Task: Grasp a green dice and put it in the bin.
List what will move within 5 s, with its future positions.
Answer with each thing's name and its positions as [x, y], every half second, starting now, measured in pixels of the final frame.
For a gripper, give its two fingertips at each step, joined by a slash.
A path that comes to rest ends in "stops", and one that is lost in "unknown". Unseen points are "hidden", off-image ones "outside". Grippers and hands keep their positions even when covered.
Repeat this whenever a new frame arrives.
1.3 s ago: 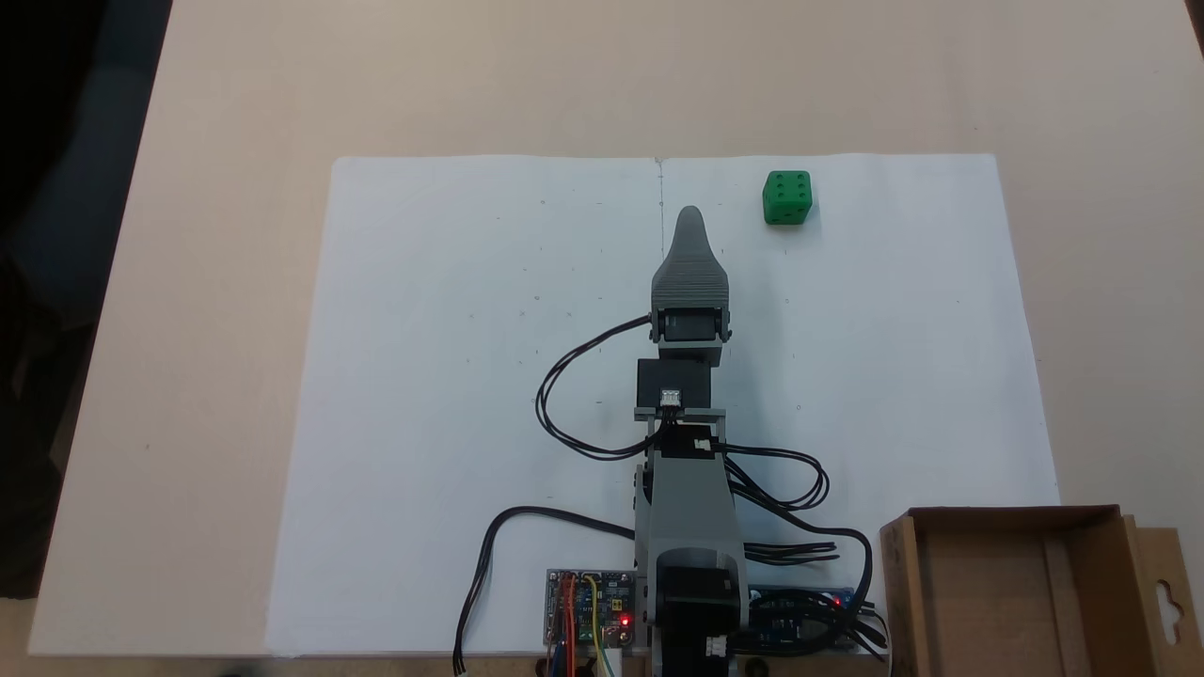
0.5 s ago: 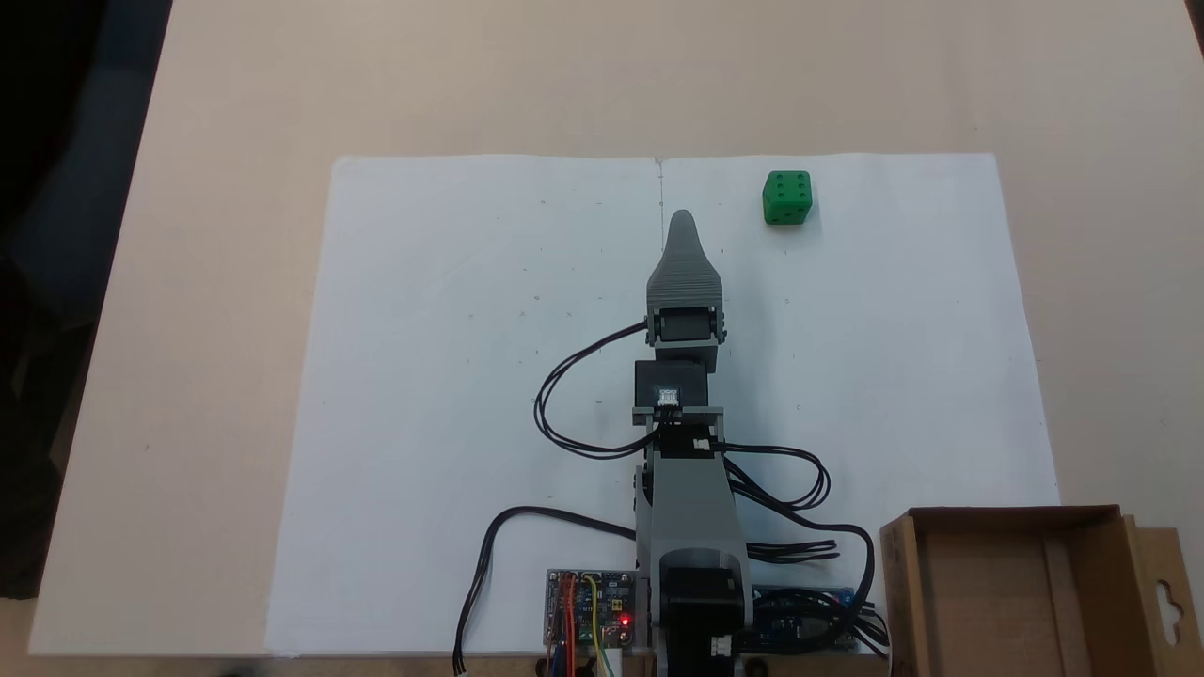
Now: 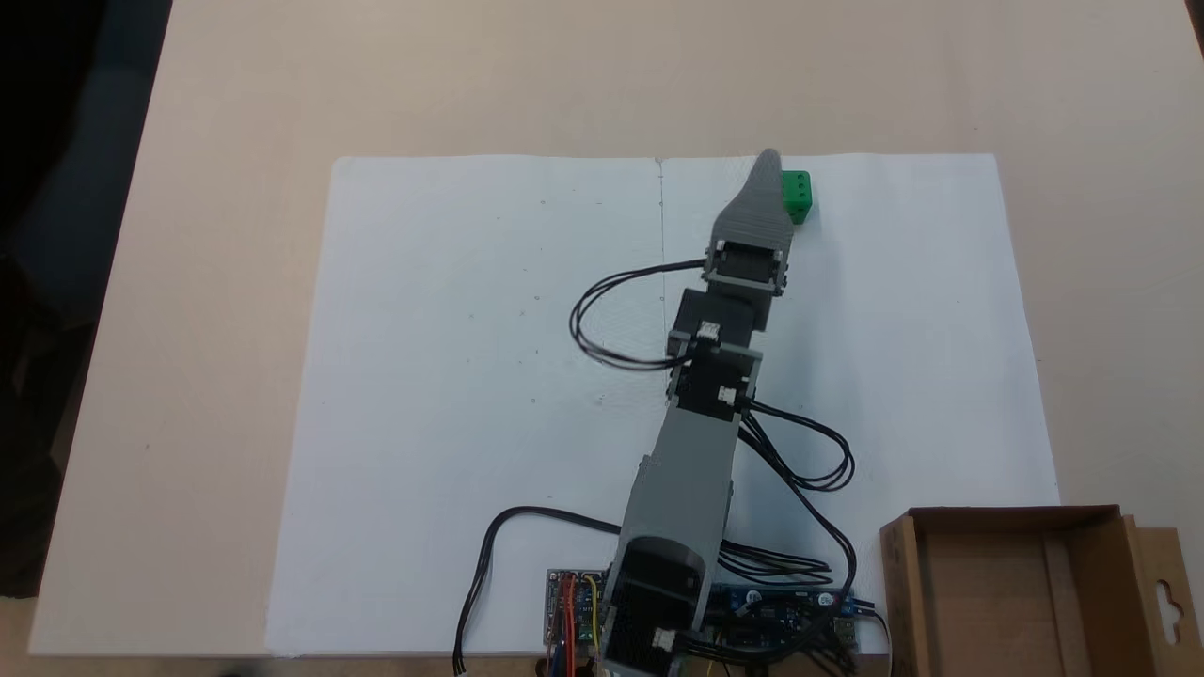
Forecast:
gripper: [778, 144]/[767, 183] [829, 100]/[806, 165] [831, 98]/[807, 163] [818, 98]/[805, 162] [803, 124]/[803, 182] [795, 135]/[796, 190] [788, 130]/[790, 184] [787, 132]/[789, 186] [784, 144]/[786, 194] [790, 146]/[791, 195] [796, 167]/[796, 195]

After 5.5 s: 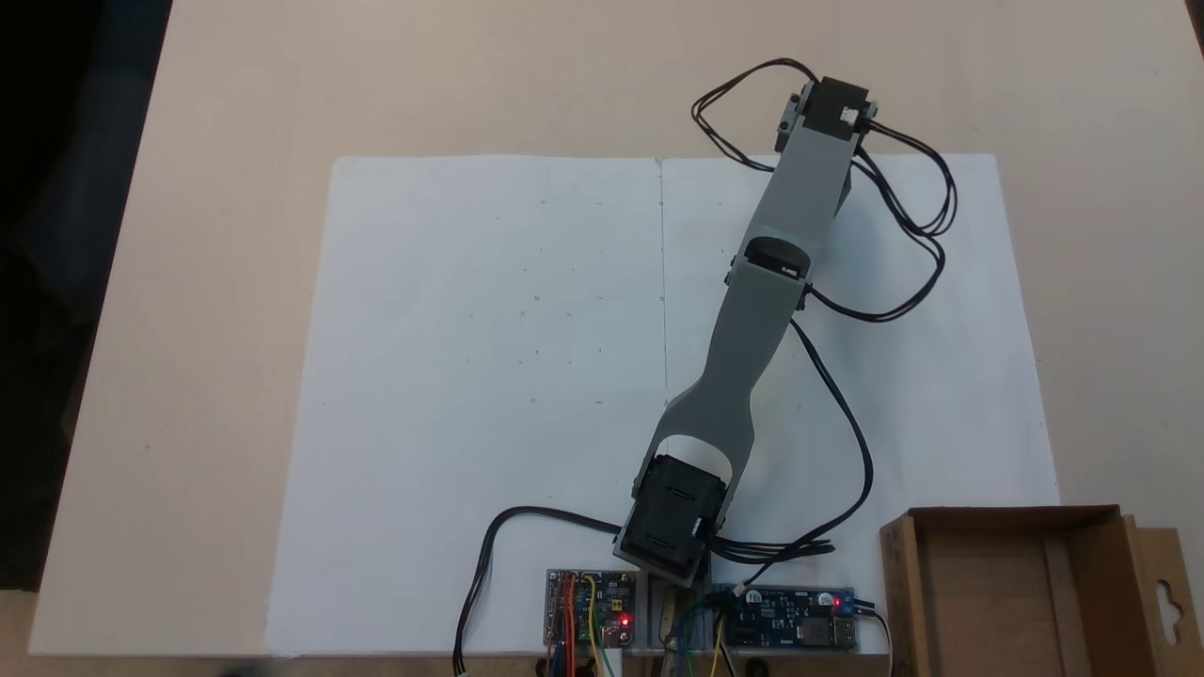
gripper: [813, 153]/[812, 182] [939, 117]/[922, 152] [1078, 270]/[1040, 294] [1147, 424]/[1099, 434] [1158, 552]/[1108, 550] [1123, 612]/[1076, 610] [1150, 614]/[1066, 611] outside/[1175, 524] [1056, 69]/[1002, 139] [710, 66]/[704, 138] [685, 242]/[682, 302]

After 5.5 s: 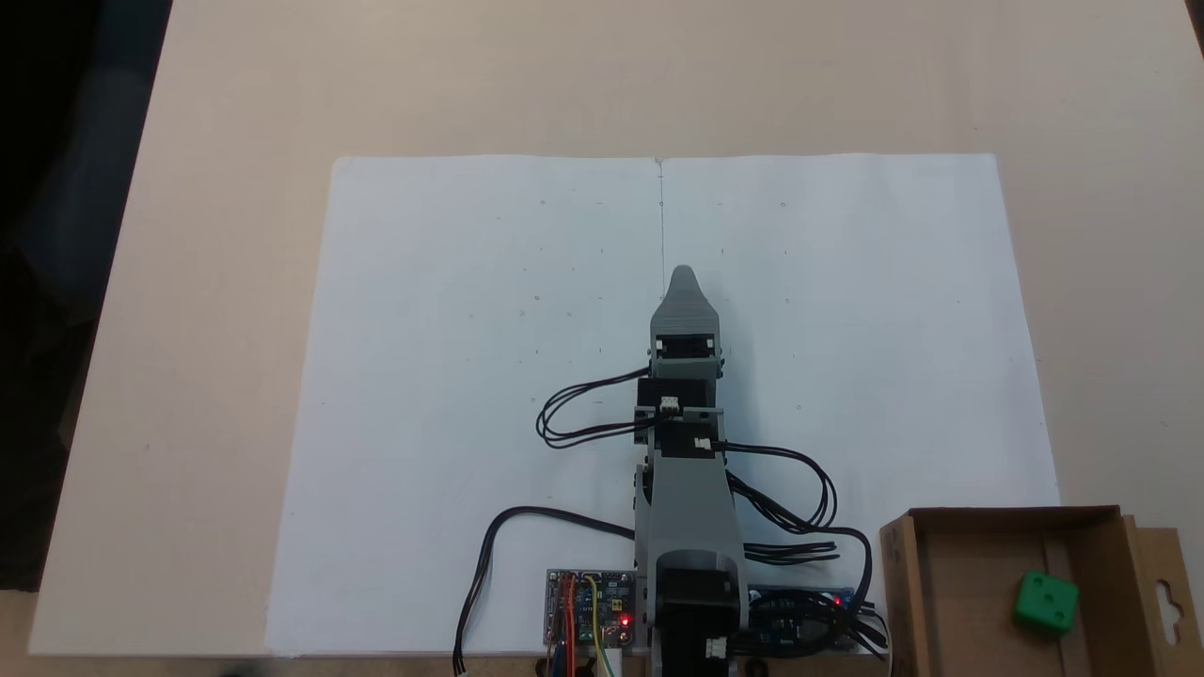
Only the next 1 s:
gripper: [681, 260]/[678, 312] [686, 225]/[682, 266] [686, 225]/[682, 265]

